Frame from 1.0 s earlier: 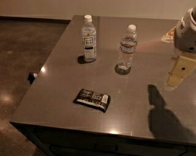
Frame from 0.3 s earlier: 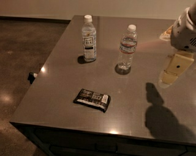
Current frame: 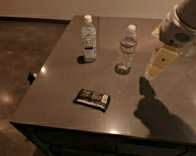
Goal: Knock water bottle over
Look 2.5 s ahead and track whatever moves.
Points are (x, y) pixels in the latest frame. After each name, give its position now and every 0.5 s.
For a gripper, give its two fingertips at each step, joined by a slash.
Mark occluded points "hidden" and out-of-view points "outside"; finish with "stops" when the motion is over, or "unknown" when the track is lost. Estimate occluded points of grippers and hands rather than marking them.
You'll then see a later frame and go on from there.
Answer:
clear water bottle with red and blue label: (127, 49) (127, 49) (126, 48) (121, 48) (114, 55) (107, 61)
robot gripper: (149, 78)/(153, 34) (133, 69)/(142, 31) (121, 62)/(133, 30) (113, 57)/(127, 30) (111, 52)/(121, 32) (109, 48)/(115, 34)

